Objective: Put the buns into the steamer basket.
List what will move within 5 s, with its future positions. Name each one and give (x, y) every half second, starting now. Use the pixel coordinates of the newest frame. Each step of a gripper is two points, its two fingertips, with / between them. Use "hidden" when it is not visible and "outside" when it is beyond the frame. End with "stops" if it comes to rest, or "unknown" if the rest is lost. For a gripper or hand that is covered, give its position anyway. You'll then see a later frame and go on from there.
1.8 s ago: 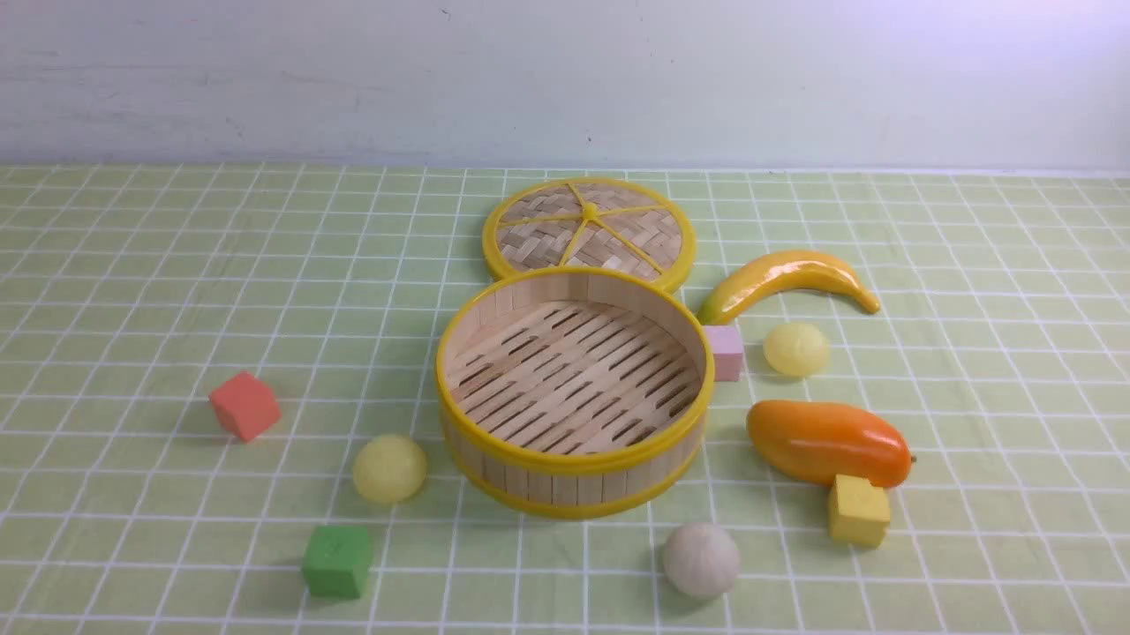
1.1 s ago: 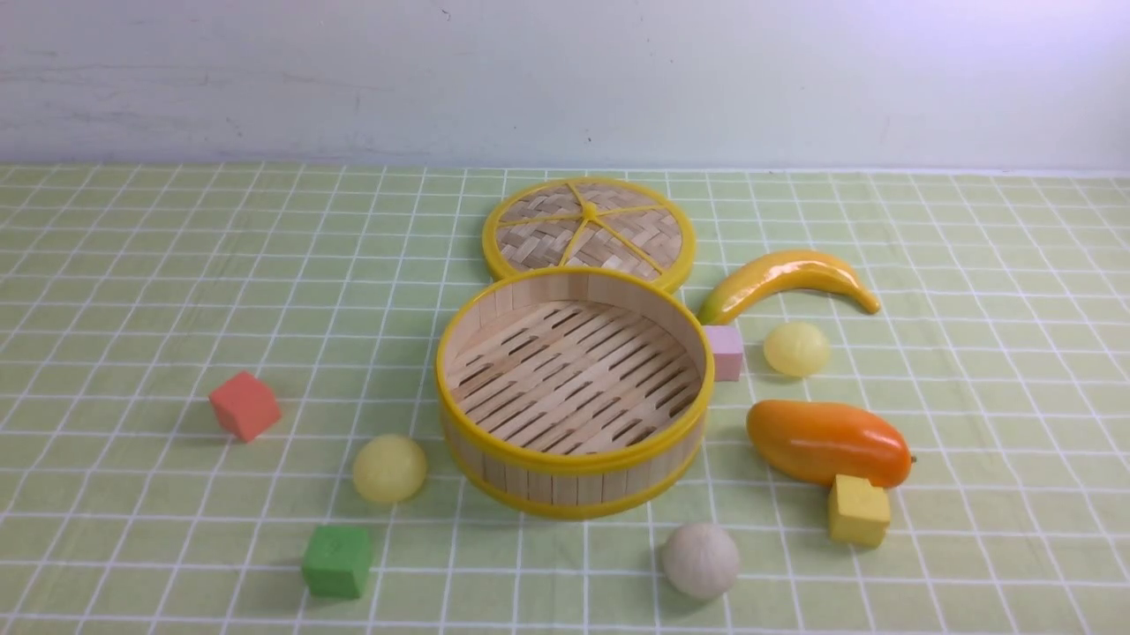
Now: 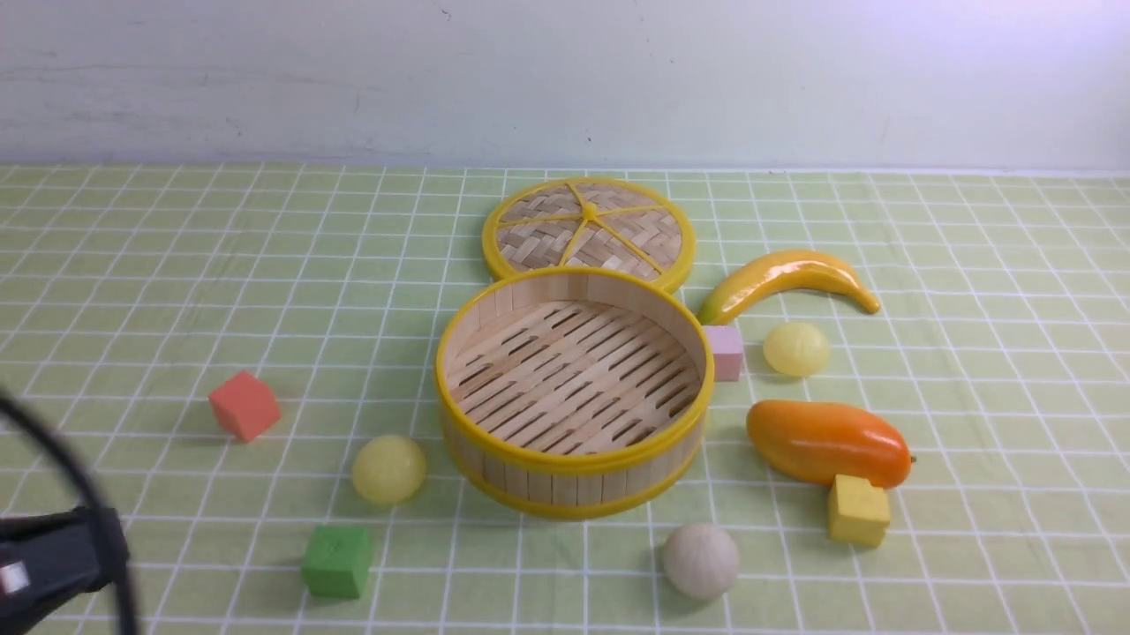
yellow bun: (388, 469) (388, 469) (388, 469) (388, 469) (394, 453) (448, 356) (494, 357) (499, 367) stops
robot's left gripper: (91, 536)/(92, 536) (308, 529)/(308, 529) (373, 453)/(374, 453) (370, 438)/(405, 445) (384, 455)/(407, 460) (453, 327)/(453, 327) (494, 353)/(513, 357) (472, 224)/(483, 224) (288, 418)/(288, 418) (98, 563)/(98, 563) (143, 563)/(143, 563)
robot's right gripper: outside outside outside outside outside outside outside outside outside outside (961, 569)/(970, 567)

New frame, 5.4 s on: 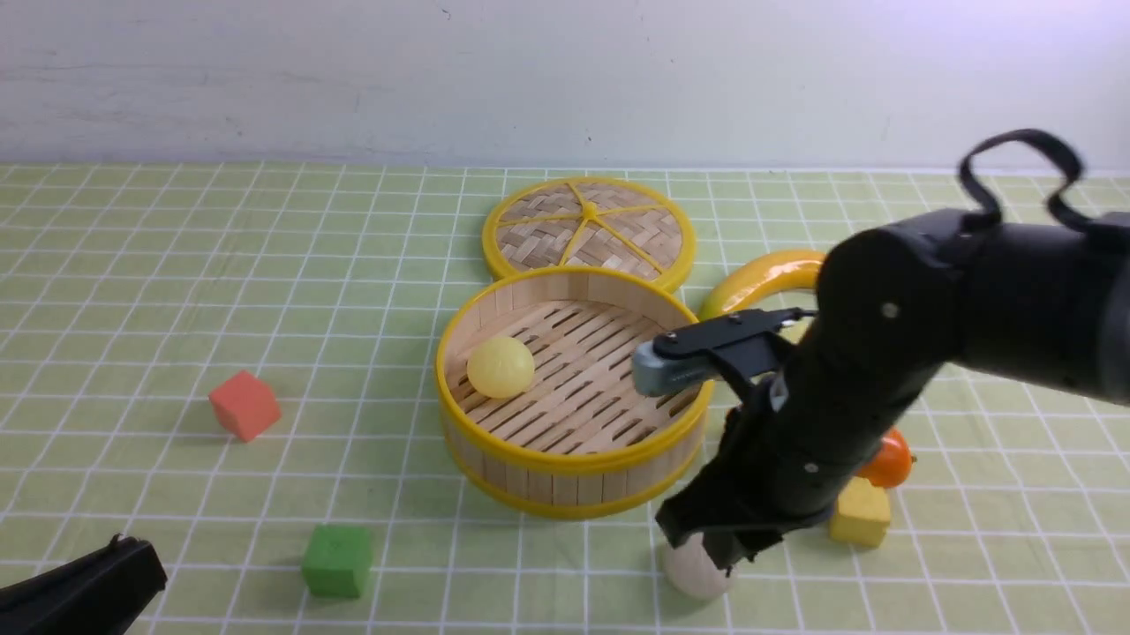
white bun: (701, 559) (703, 549) (692, 496) (611, 385) (604, 395) (597, 406) stops
yellow bun: (796, 349) hidden hidden (796, 349) (796, 349) (796, 349) (796, 350) (779, 313) (721, 299) (643, 317) (597, 328)
robot's right gripper: (715, 556)/(737, 545) (668, 534)/(704, 517) (691, 468)/(695, 466) (599, 376)/(610, 371) (623, 308)/(683, 283) (801, 330)/(845, 326) (777, 335)/(814, 332) (799, 326)/(802, 326) (634, 261)/(638, 260) (582, 308)/(623, 300) (806, 328)/(832, 322)

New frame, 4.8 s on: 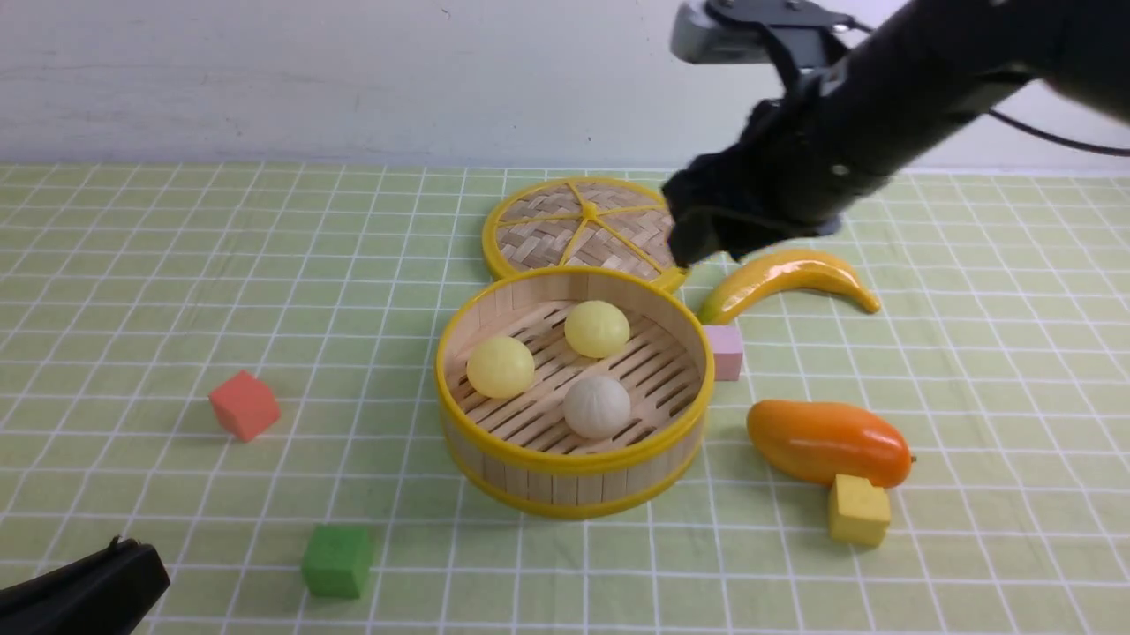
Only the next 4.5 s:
robot's left gripper: (140, 564)/(148, 567) (140, 565)/(150, 570) (140, 565)/(152, 571) (140, 565)/(154, 572) (142, 566)/(157, 573) (102, 537)/(119, 542) outside stops
robot's right gripper: (674, 253)/(724, 245) (954, 454)/(959, 452) (1101, 458)/(1101, 458) outside stops

